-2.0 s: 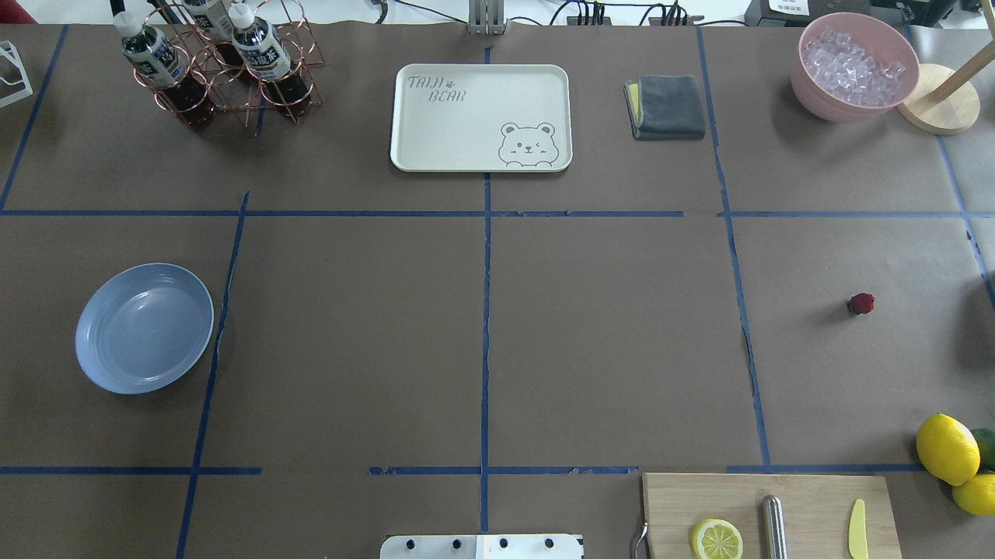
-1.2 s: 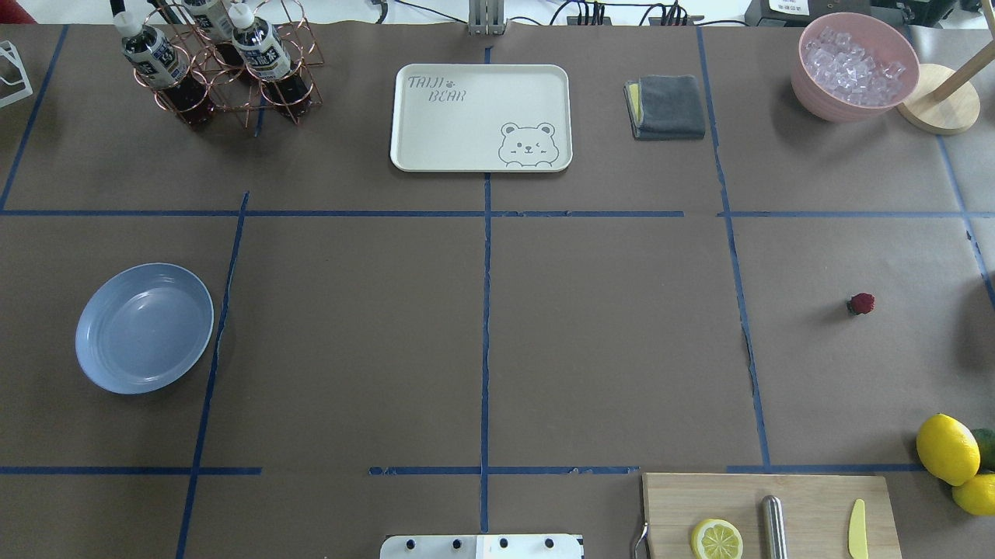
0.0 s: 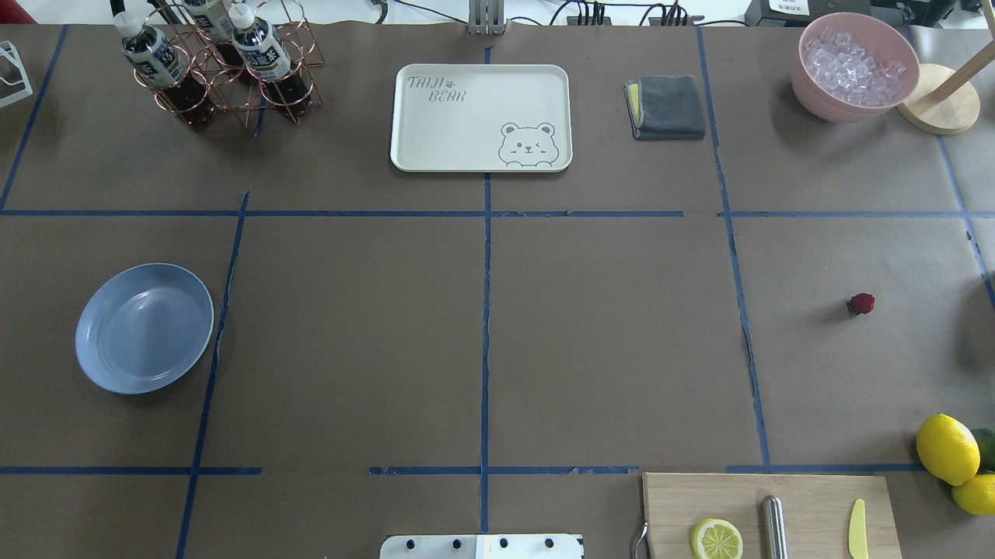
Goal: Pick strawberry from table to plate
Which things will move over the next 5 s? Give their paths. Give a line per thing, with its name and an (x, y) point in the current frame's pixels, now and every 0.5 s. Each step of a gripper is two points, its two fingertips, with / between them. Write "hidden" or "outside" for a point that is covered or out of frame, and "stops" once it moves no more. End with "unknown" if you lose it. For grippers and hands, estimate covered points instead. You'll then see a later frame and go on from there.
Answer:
blue plate: (145, 328) (145, 328) (145, 328) (163, 333) (206, 332) (311, 281) (453, 293) (482, 311) stops
robot's left gripper: outside (25, 248)/(63, 261) (90, 302)/(117, 308) (116, 317)/(124, 319) (149, 319)/(150, 320) (272, 254)/(274, 255) (403, 280)/(405, 280) (425, 296)/(427, 297) (410, 293)/(440, 296) (308, 216)/(365, 234) (20, 127)/(79, 145)

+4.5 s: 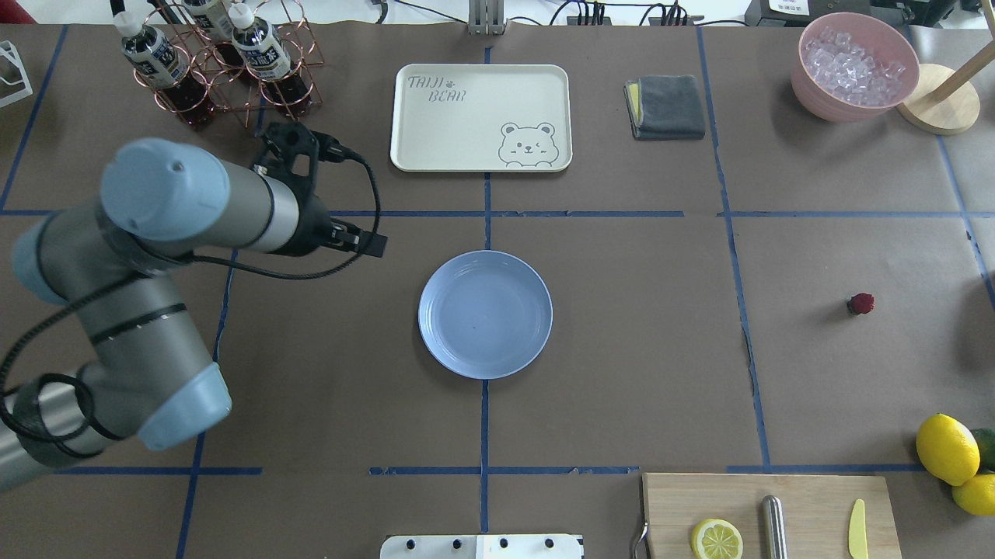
red strawberry: (861, 304) (861, 304) (861, 304) (861, 304) (861, 304) (861, 304) hidden hidden (717, 242) (554, 256) hidden
robot's left gripper: (319, 224)/(375, 241) (37, 128)/(96, 146) outside outside stops
robot's right gripper: outside outside outside (959, 219)/outside (884, 278)/(933, 267) (849, 301)/(895, 290) (834, 304)/(869, 295) (819, 291)/(836, 286) (684, 235)/(702, 235) (530, 256)/(551, 257) (478, 297)/(499, 298)

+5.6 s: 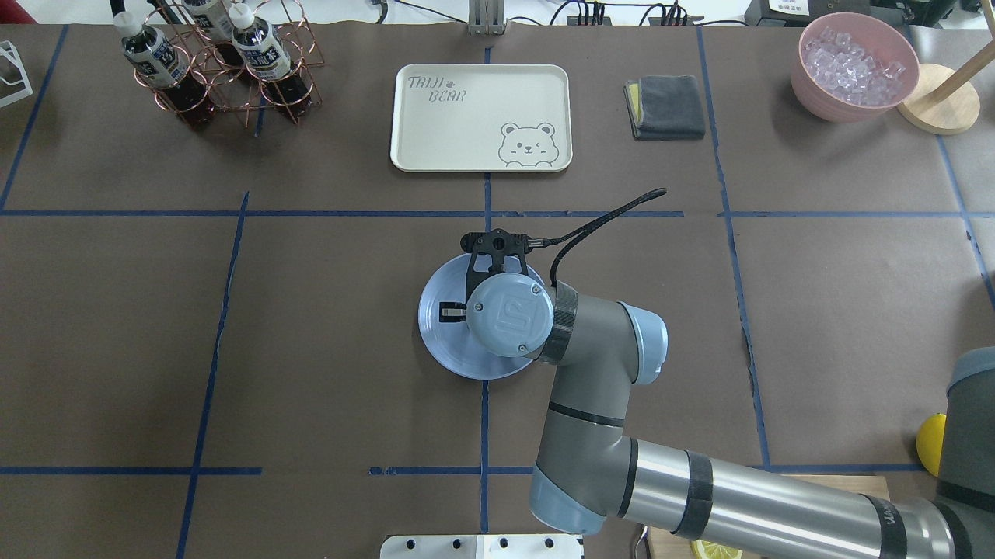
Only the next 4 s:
robot's right gripper: (470, 313)/(491, 313) (466, 288)/(517, 290) (578, 209)/(637, 203) (818, 167)/(875, 144) outside outside outside stops

